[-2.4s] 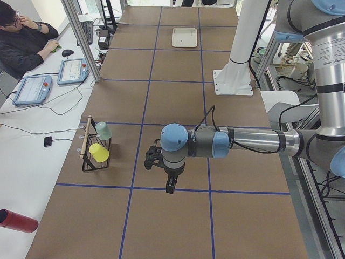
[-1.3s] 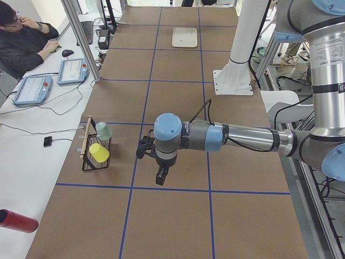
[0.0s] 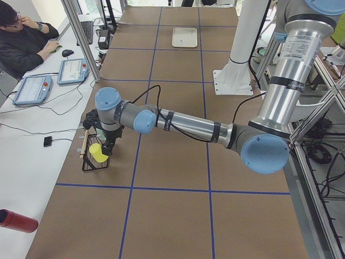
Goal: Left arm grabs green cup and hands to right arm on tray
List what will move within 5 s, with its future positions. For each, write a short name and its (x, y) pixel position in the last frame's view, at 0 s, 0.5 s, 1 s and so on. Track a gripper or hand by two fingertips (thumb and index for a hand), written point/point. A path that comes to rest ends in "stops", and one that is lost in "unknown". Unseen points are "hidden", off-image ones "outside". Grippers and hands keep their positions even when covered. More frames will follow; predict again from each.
robot's left gripper: (110, 154)/(119, 138) (104, 136)/(111, 121) (100, 128)/(105, 115) (99, 129)/(105, 116) (98, 131)/(104, 119) (98, 133)/(104, 121) (98, 132)/(104, 120) (99, 132)/(105, 120) (99, 132)/(104, 121) stops

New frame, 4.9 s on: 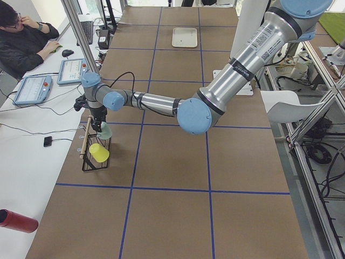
pale green cup: (104, 131) (102, 128) (99, 125) (101, 120) (102, 115) (107, 104) (114, 89) (120, 78) hidden hidden hidden
human hand, with wristwatch on the left: (19, 22)/(17, 17) (19, 22)/(18, 17) (20, 23)/(18, 18) (22, 24)/(19, 20) (25, 26)/(21, 23) (25, 26)/(20, 23) (24, 24)/(18, 21) (22, 23)/(16, 19) stops
robot's left gripper: (100, 132)/(104, 123) (99, 130)/(103, 122) (95, 126)/(99, 117) (91, 118)/(95, 109) (96, 114)/(100, 105) (104, 109)/(106, 100) (113, 95)/(113, 86) (127, 77)/(124, 67) (142, 65)/(139, 55) (152, 57)/(149, 48) (160, 49)/(156, 39)
robot's right gripper: (167, 4)/outside (167, 4)/outside (167, 4)/outside (167, 4)/outside (167, 4)/outside (163, 5)/(163, 2) (157, 5)/(157, 3) (151, 5)/(153, 5) (147, 3)/(150, 5) (147, 3)/(151, 8) (153, 3)/(155, 11)

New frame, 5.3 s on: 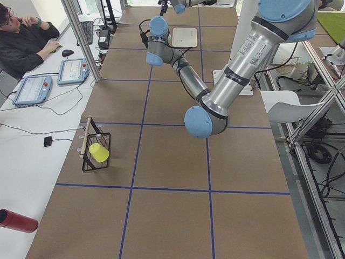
human hand, with wristwatch on the left: (21, 22)/(16, 18) (21, 21)/(16, 18) (23, 20)/(19, 17) (26, 19)/(23, 15) (31, 16)/(28, 11) (37, 10)/(34, 5) (33, 7)/(28, 3) (31, 6)/(24, 2) stops
robot's left gripper: (165, 43)/(160, 33) (172, 36)/(167, 26) (175, 34)/(170, 25) (177, 35)/(172, 25) (179, 33)/(174, 24) (180, 33)/(175, 24) (180, 33)/(175, 24) (180, 33)/(175, 23) (180, 33)/(175, 23) (181, 33)/(175, 21) (180, 33)/(175, 18)
robot's right gripper: (157, 2)/(159, 13) (165, 6)/(165, 19) (173, 10)/(173, 25) (175, 12)/(176, 27) (175, 12)/(176, 28) (175, 12)/(176, 27) (175, 13)/(176, 27) (175, 14)/(176, 25) (175, 17)/(176, 23) (175, 19)/(176, 21) (176, 20)/(176, 21)

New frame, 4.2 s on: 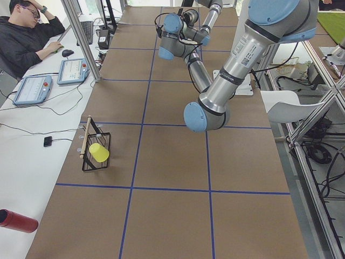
pale green cup: hidden hidden hidden hidden hidden hidden hidden (150, 22) (153, 19) (160, 19) (168, 23)
robot's left gripper: (180, 33)/(176, 23) (180, 33)/(174, 18) (179, 33)/(175, 18) (177, 35)/(173, 19) (165, 44)/(162, 28) (149, 55)/(150, 39) (136, 73)/(141, 59) (126, 108)/(136, 97) (127, 141)/(138, 128) (137, 178)/(145, 160) (144, 193)/(150, 172)
robot's right gripper: (175, 18)/(176, 22) (176, 20)/(176, 21) (175, 22)/(175, 22) (167, 27)/(167, 27) (157, 29)/(157, 29) (150, 27)/(150, 27) (147, 23)/(147, 23) (145, 19)/(145, 19) (149, 16)/(149, 16) (156, 15)/(156, 15) (166, 21)/(166, 21)

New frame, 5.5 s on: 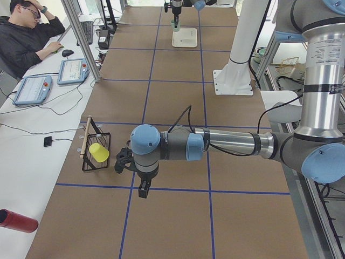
pale green cup: (175, 26) (178, 29) (181, 32) (183, 35) stops
robot's left gripper: (145, 193)/(151, 172) (146, 192)/(152, 171) (146, 192)/(152, 171) (146, 192)/(152, 171) (146, 192)/(152, 171) (146, 191)/(152, 170) (151, 193)/(156, 172) (158, 197)/(162, 176) (157, 193)/(160, 172) stops
robot's right gripper: (173, 25)/(173, 25) (179, 29)/(179, 29) (180, 31)/(180, 31) (180, 33)/(180, 29) (176, 29)/(176, 23) (168, 17)/(166, 11) (163, 7)/(161, 1) (162, 2)/outside (169, 1)/outside stops

